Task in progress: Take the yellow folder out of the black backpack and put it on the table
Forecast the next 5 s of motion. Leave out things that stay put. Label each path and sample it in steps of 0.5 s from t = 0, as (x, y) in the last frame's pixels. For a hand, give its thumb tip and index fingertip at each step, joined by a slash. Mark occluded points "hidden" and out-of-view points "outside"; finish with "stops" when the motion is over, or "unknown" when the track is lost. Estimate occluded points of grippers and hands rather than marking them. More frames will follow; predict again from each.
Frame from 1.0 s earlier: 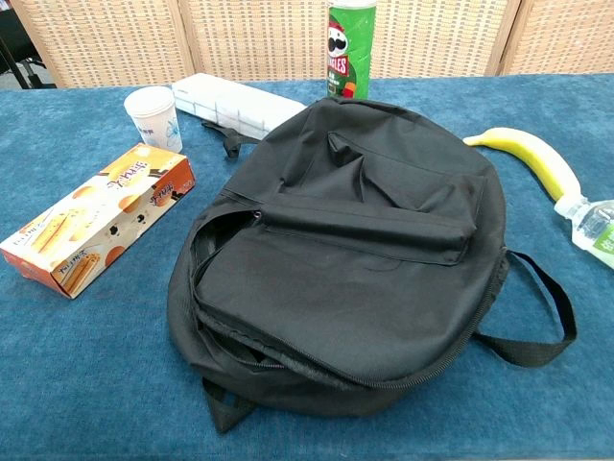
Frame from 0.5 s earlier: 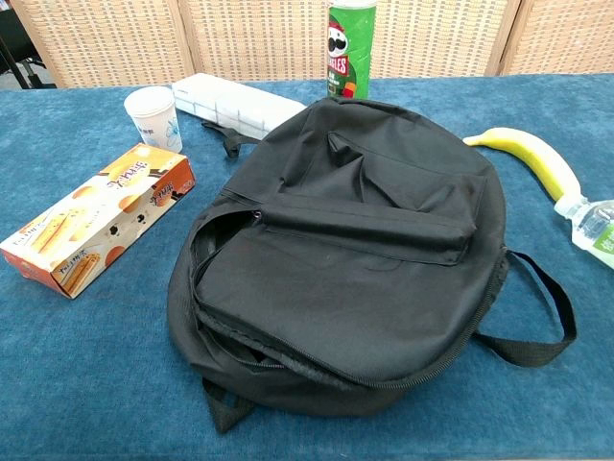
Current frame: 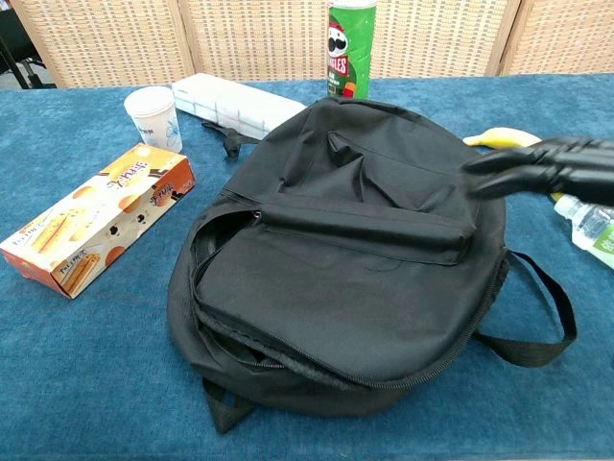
black backpack: (340, 259) (340, 260) (339, 260) (336, 253) (331, 229) (330, 216) (330, 209) (333, 197) (339, 193) (345, 193) (347, 192)
yellow and white folder: hidden hidden hidden (360, 252) (354, 246) (352, 242) (350, 240) stops
left robot hand: outside outside outside outside (12, 219)/(50, 70) (84, 240)/(152, 100) (207, 294)/(295, 190) (267, 300)/(362, 222) (307, 296)/(388, 235) (337, 288)/(392, 244) (358, 269)/(383, 248)
right robot hand: (612, 355)/(466, 192) (501, 360)/(396, 251) (458, 298)/(416, 255) (416, 198)/(418, 187) (391, 103)/(411, 95) (392, 78)/(411, 71) (388, 67)/(407, 59) (397, 49)/(416, 39) (412, 42)/(432, 31) (425, 44)/(445, 32) (435, 42)/(456, 31)

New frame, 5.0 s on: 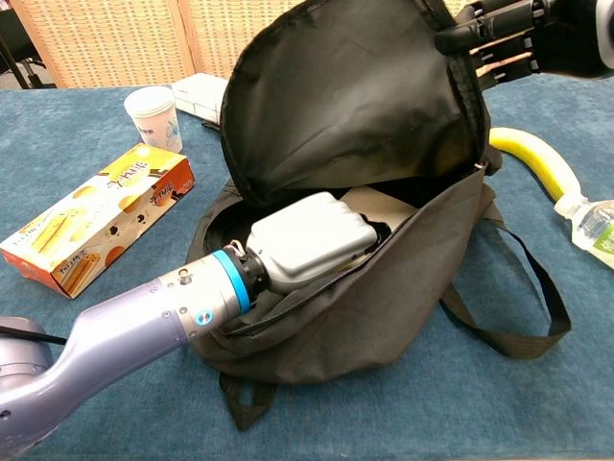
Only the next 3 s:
black backpack: (347, 192) (356, 192) (356, 223) (356, 235) (357, 248) stops
yellow and white folder: (354, 237) (346, 215) (206, 75) (99, 28) (30, 131) (37, 209) (40, 240)
left robot hand: (358, 269)/(383, 248) (331, 239)/(373, 217) (175, 38)/(165, 8) outside outside outside outside
right robot hand: (435, 42)/(456, 31) (460, 45)/(482, 36) (481, 92)/(501, 84) (477, 121)/(496, 108) (471, 152)/(483, 128) (544, 128)/(538, 93) outside

